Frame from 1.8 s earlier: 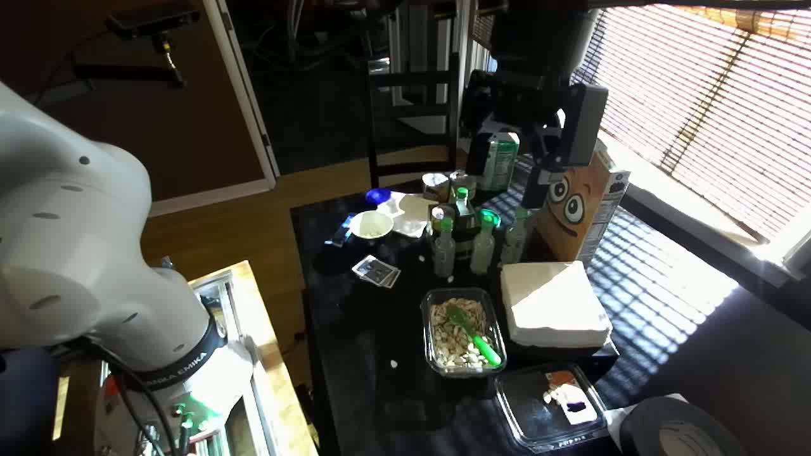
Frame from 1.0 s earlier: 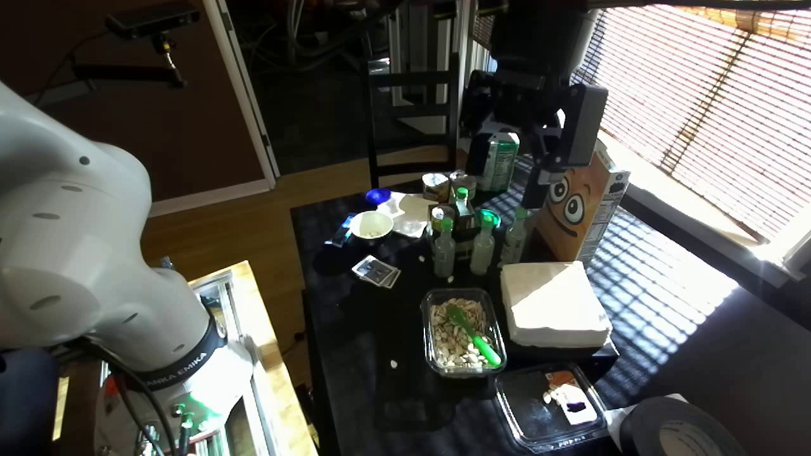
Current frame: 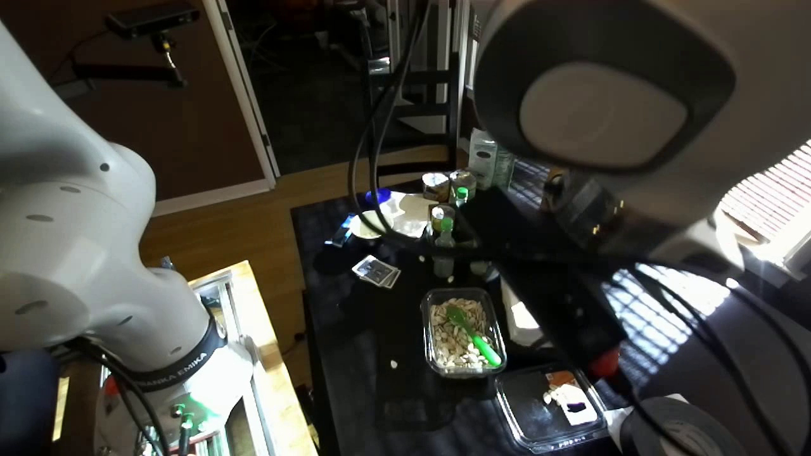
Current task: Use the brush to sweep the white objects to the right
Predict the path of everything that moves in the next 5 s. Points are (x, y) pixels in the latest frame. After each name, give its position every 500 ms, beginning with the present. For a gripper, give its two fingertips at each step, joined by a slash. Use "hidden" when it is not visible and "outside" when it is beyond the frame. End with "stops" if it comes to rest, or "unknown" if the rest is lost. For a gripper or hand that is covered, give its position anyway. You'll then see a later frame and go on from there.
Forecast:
white scrub brush: hidden hidden hidden hidden hidden hidden hidden hidden (476, 371) (460, 347) (437, 314)
gripper: (537, 344)/(492, 283) (532, 366)/(488, 305) (555, 394)/(508, 343) outside/(503, 401) outside/(510, 436) outside outside outside/(507, 442) (503, 393)/(489, 372) (470, 357)/(457, 338) (462, 328)/(447, 314)

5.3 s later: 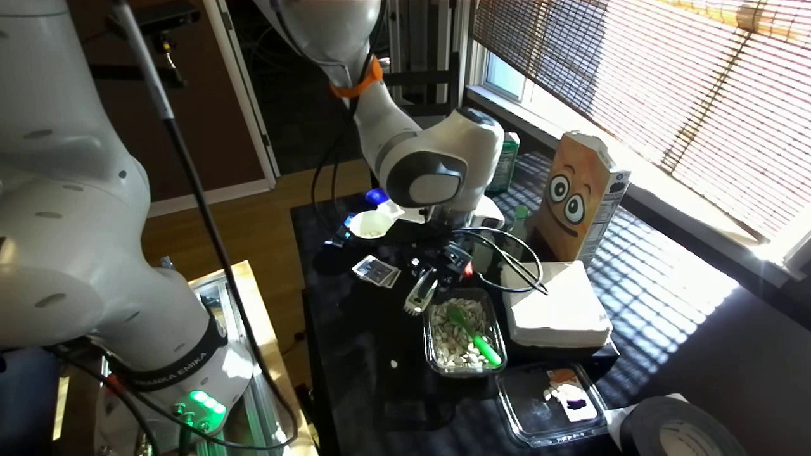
white scrub brush: (422, 293) (405, 282) (403, 276) (404, 270) (404, 256) (422, 266) (440, 288) (439, 319) (436, 351) (417, 332) (404, 333)
clear tub of white seeds: (463, 332) (463, 332) (463, 332) (463, 332) (463, 332) (463, 332) (466, 341) (482, 380) (498, 418) stops
green spoon: (473, 334) (473, 334) (473, 334) (473, 334) (473, 334) (473, 335) (476, 342) (492, 383) (507, 424) stops
gripper: (436, 296)/(420, 286) (411, 283)/(395, 277) (415, 277)/(400, 269) (414, 276)/(399, 267) (417, 263)/(408, 252) (434, 276)/(430, 263) (441, 297)/(444, 285) (443, 339)/(452, 329) (436, 367)/(445, 358) (422, 342)/(426, 330) (410, 343)/(411, 329)

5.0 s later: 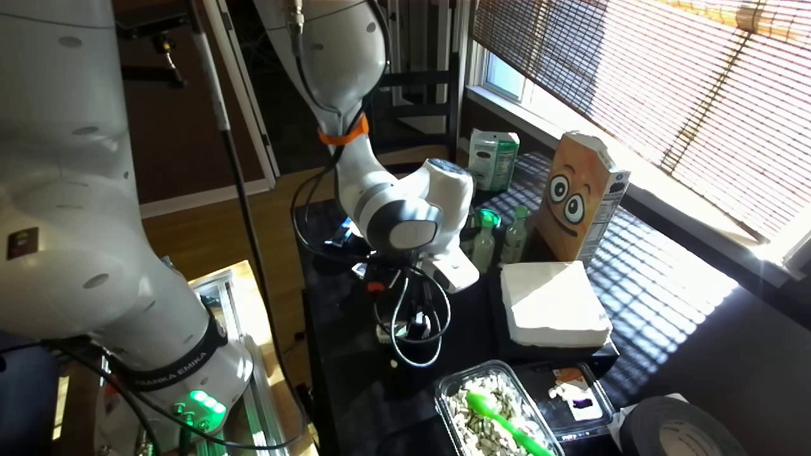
white scrub brush: (404, 333) (400, 350) (395, 365) (388, 365) (378, 367) (397, 353) (414, 344) (414, 351) (423, 318) (431, 279) (435, 270)
small white seed: (393, 364) hidden hidden hidden hidden hidden hidden hidden hidden (437, 353) (437, 353)
gripper: (410, 343)/(411, 329) (415, 362)/(415, 347) (400, 374)/(401, 358) (396, 381)/(404, 368) (371, 380)/(382, 369) (394, 374)/(406, 362) (416, 361)/(427, 350) (411, 374)/(422, 363) (433, 334)/(439, 320) (432, 285)/(433, 271) (439, 282)/(439, 268)

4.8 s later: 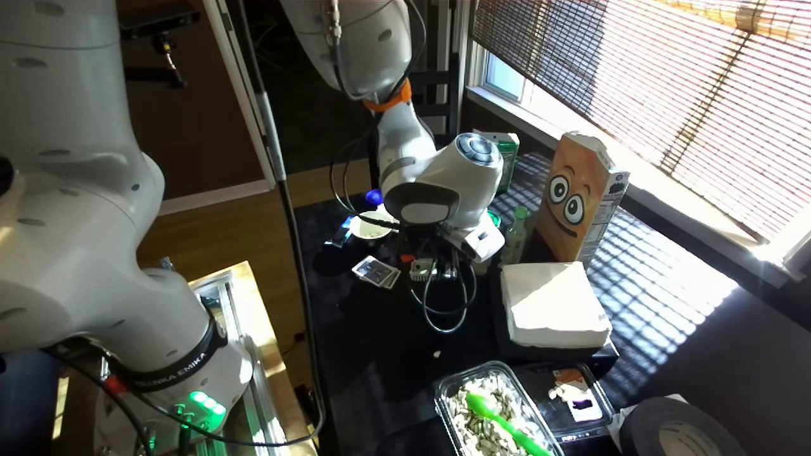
white scrub brush: (435, 270) (435, 274) (438, 286) (439, 289) (436, 290) (435, 290) (436, 287) (438, 279) (443, 261) (444, 254) (444, 261)
gripper: (439, 282)/(439, 268) (440, 290)/(440, 276) (441, 296)/(441, 281) (445, 302)/(445, 285) (438, 302)/(443, 272) (428, 290)/(435, 264) (434, 289)/(438, 276) (434, 279)/(436, 272) (445, 254)/(446, 247) (443, 248)/(444, 241) (442, 257)/(443, 249)

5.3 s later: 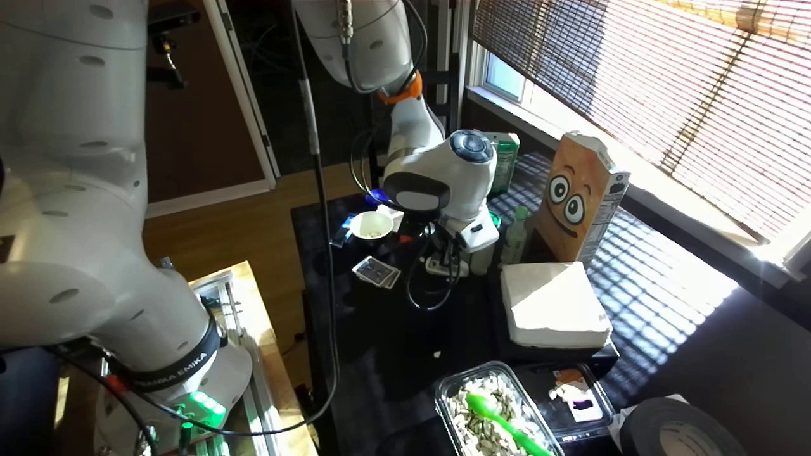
white scrub brush: (446, 266) (446, 287) (445, 309) (444, 321) (443, 300) (439, 258) (435, 250) (431, 252) (430, 254) (435, 270) (437, 281)
small white seed: (450, 279) hidden hidden hidden (442, 350) stops
gripper: (447, 264)/(449, 257) (449, 272)/(451, 266) (447, 290)/(449, 283) (443, 325)/(446, 317) (442, 308)/(445, 301) (434, 250)/(438, 243) (430, 248)/(434, 241) (428, 247)/(432, 240) (426, 251)/(430, 245) (434, 267)/(437, 259) (441, 286)/(443, 279)

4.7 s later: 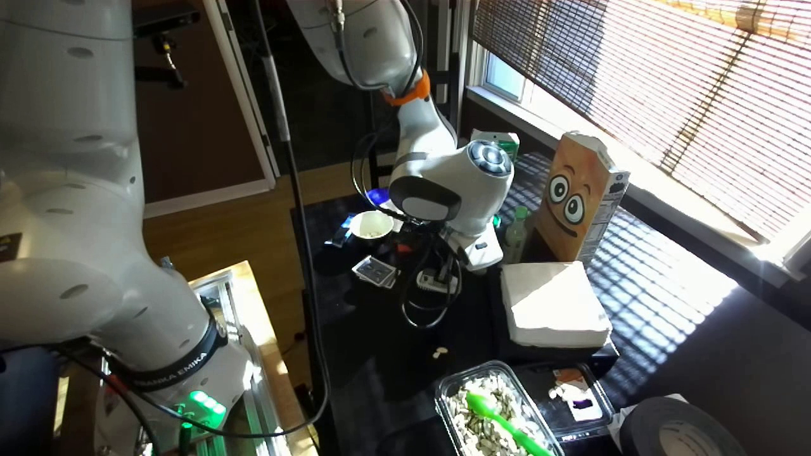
white scrub brush: (438, 281) (436, 281) (434, 281) (432, 286) (431, 309) (437, 329) (437, 326) (425, 312) (414, 297) (406, 287) (413, 288)
small white seed: hidden hidden hidden (431, 295) hidden (435, 344) stops
gripper: (438, 281)/(441, 274) (439, 275)/(441, 267) (431, 265)/(432, 257) (431, 280)/(432, 273) (431, 304)/(432, 296) (438, 327)/(439, 318) (438, 324)/(437, 315) (421, 292)/(418, 284) (411, 277)/(405, 270) (414, 278)/(407, 273) (419, 280)/(410, 271)

